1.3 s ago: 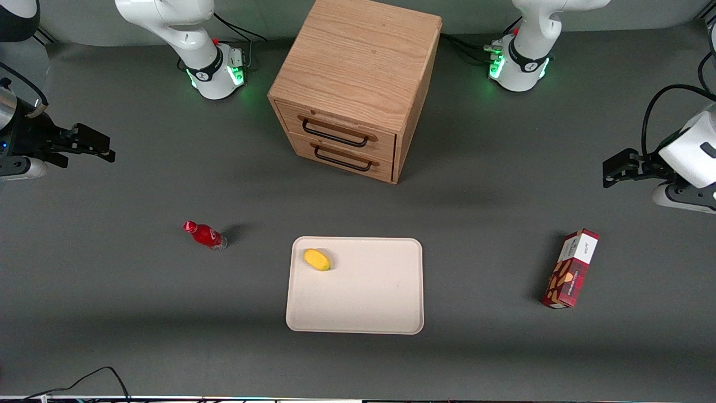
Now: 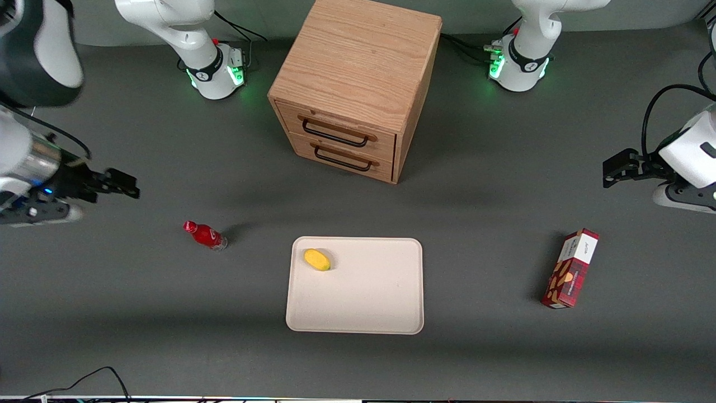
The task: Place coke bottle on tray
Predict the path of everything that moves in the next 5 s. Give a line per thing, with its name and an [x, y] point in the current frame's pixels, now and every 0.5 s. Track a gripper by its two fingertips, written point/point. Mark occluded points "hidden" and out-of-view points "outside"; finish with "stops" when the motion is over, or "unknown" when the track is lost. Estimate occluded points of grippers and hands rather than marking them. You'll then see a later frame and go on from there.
red coke bottle: [206, 235] [206, 235] [206, 235] [206, 235] [206, 235] [182, 216] [152, 199] [217, 236] [276, 275] [304, 299] [308, 300]
gripper: [97, 197]/[136, 193] [147, 218]/[181, 214] [163, 228]/[195, 223] [175, 230]/[204, 225] [187, 229]/[198, 227] [172, 214]/[183, 212] [109, 177]/[124, 175] [196, 236]/[209, 233] [271, 274]/[283, 271] [287, 291]/[298, 288] [288, 291]/[305, 287]

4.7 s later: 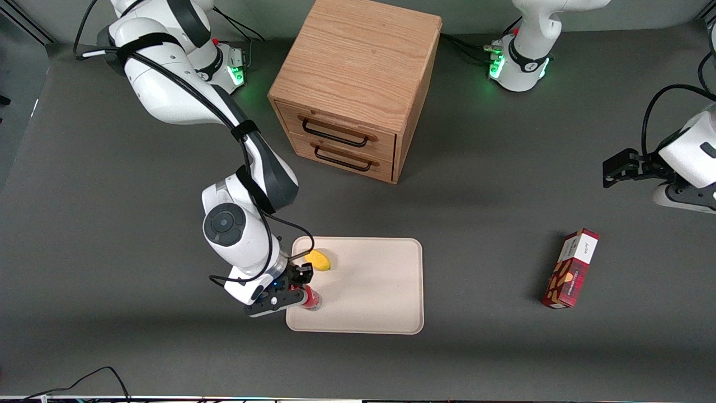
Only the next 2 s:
gripper: [291, 290]/[302, 287] [283, 293]/[308, 286] [247, 278]/[284, 270] [141, 221]/[183, 216] [70, 172]/[112, 169]

